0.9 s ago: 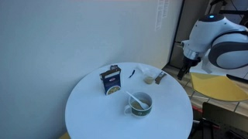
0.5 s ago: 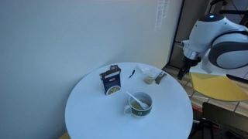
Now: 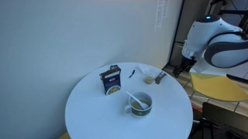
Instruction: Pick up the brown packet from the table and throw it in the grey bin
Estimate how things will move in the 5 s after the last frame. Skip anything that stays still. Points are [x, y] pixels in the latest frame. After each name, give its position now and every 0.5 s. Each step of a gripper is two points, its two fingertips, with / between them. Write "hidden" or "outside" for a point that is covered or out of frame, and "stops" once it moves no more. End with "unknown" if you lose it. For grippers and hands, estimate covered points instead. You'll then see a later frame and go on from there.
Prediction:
brown packet: [160, 78] [160, 78] [160, 78] [160, 78] [160, 78] [161, 77] [162, 75] [164, 72] hidden hidden hidden
gripper: [186, 71]/[176, 77] [183, 72]/[170, 74] [176, 73]/[163, 70] [169, 76]/[158, 73] [166, 77]/[155, 74] [162, 77]/[157, 76] [159, 77]/[159, 77] [166, 67]/[166, 67] [174, 58]/[173, 58] [170, 61]/[170, 61] [169, 62]/[168, 62]

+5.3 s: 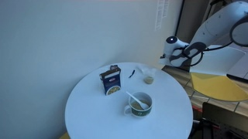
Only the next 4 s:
gripper: [166, 64]/[166, 64] [163, 66]/[162, 66] [162, 65]/[160, 64] [165, 64]/[158, 63] [167, 62]/[159, 61] [173, 55]/[163, 53] [180, 52]/[169, 51] [181, 53]/[170, 51] [180, 54]/[168, 53]

